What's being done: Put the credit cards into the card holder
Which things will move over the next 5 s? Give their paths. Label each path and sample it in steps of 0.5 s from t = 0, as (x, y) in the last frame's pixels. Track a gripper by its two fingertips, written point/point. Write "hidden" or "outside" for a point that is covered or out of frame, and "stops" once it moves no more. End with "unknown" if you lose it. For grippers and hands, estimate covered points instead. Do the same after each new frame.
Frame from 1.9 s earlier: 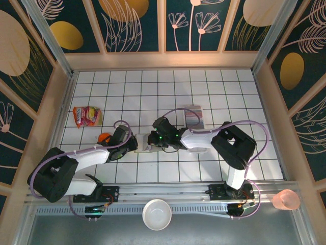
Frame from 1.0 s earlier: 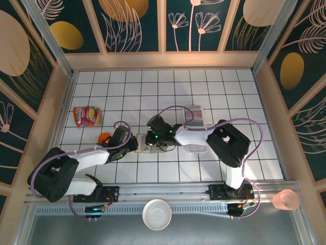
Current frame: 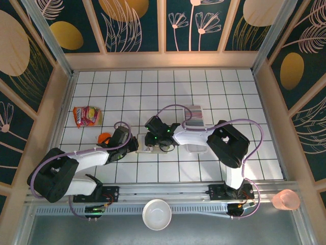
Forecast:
robot's left gripper: (136, 143)/(137, 143) (136, 143)/(137, 143) (136, 143)/(137, 143) (135, 143)/(136, 143) (135, 136)/(138, 136) (141, 139)/(142, 139) (139, 145)/(140, 145) stops
robot's right gripper: (148, 142)/(153, 142) (147, 142)/(151, 142) (146, 143)/(149, 143) (148, 140)/(153, 140) (158, 143)/(162, 143) (157, 145)/(162, 145) (157, 146)/(164, 147) (156, 147)/(163, 147) (152, 146)/(159, 147) (147, 143)/(153, 145) (142, 142)/(149, 144)

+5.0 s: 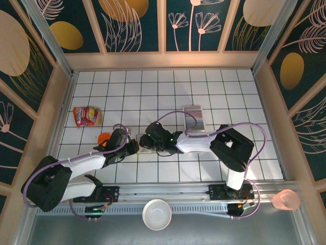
robot's left gripper: (137, 146)/(138, 146) (132, 142)/(132, 142) (129, 142)/(130, 142) (128, 143)/(129, 142) (127, 143)/(129, 142) (133, 136)/(135, 135) (141, 131)/(143, 131) (140, 132)/(143, 131) (140, 129)/(142, 128) (138, 128)/(140, 127) (137, 128)/(140, 126)
robot's right gripper: (142, 142)/(149, 144) (141, 143)/(147, 145) (137, 143)/(143, 145) (133, 140)/(139, 142) (137, 125)/(144, 126) (162, 120)/(169, 119) (176, 125)/(181, 114) (195, 128)/(198, 114) (197, 129)/(199, 115) (194, 135)/(195, 121) (193, 129)/(194, 115)

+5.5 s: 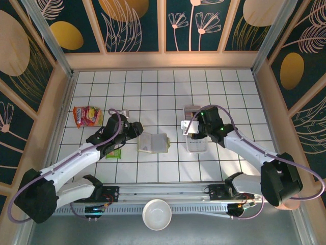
white credit card: hidden hidden hidden hidden hidden hidden hidden hidden hidden (191, 130) (167, 135)
robot's left gripper: (136, 128)/(141, 126) (135, 132)/(141, 130) (136, 133)/(142, 131) (136, 135)/(141, 133) (136, 135)/(141, 134) (137, 136)/(141, 135) (137, 136)/(141, 135) (137, 136)/(141, 135) (136, 135)/(139, 134) (138, 136)/(141, 135) (140, 140)/(141, 140)
robot's right gripper: (191, 131)/(192, 117) (193, 135)/(192, 120) (194, 135)/(193, 122) (194, 134)/(193, 123) (195, 133)/(194, 125) (195, 132)/(194, 125) (195, 131)/(194, 126) (195, 131)/(194, 128) (193, 129)/(193, 129) (184, 119)/(184, 118) (164, 131)/(164, 131)

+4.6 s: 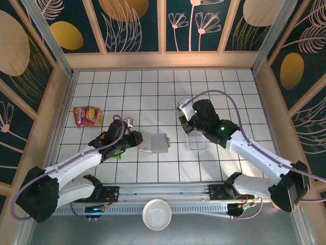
white credit card: (191, 130) (161, 136) (157, 139) (157, 139) (154, 140) stops
robot's left gripper: (140, 137)/(142, 137) (140, 142)/(140, 142) (137, 146)/(137, 146) stops
robot's right gripper: (181, 116)/(181, 116) (160, 134)/(161, 134) (155, 137)/(156, 137) (154, 137)/(155, 137) (152, 137)/(152, 137) (154, 139)/(154, 139) (155, 138)/(155, 138) (154, 138)/(154, 138) (155, 139)/(155, 139) (153, 140)/(153, 140) (153, 142)/(153, 142)

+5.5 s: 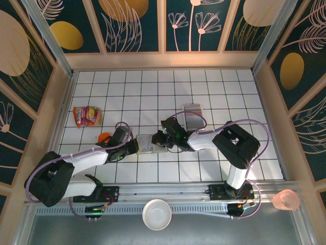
white credit card: (154, 142) (153, 143) (152, 143) (151, 143) (150, 143) (149, 143) (149, 143) stops
robot's right gripper: (152, 141)/(152, 141) (151, 141)/(151, 141) (149, 140)/(149, 140) (147, 139)/(152, 140) (148, 139)/(153, 140) (145, 141)/(150, 142) (146, 142)/(151, 142) stops

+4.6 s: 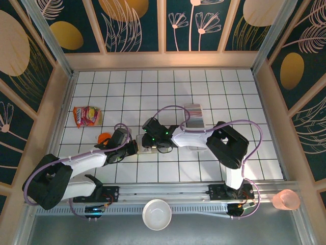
robot's left gripper: (136, 147)/(136, 147) (136, 147)/(136, 147) (136, 147)/(136, 147) (136, 147)/(136, 147) (136, 147)/(136, 147) (136, 147)/(136, 147) (136, 148)/(136, 148) (134, 146)/(134, 146) (124, 142)/(124, 142) (120, 139)/(123, 138) (126, 137)/(132, 134)
robot's right gripper: (145, 143)/(150, 143) (146, 144)/(151, 144) (144, 144)/(150, 144) (151, 145)/(158, 145) (155, 147)/(162, 147) (152, 146)/(159, 147) (145, 144)/(152, 145) (139, 143)/(146, 144) (134, 143)/(141, 144) (140, 113)/(146, 112) (177, 124)/(185, 105)

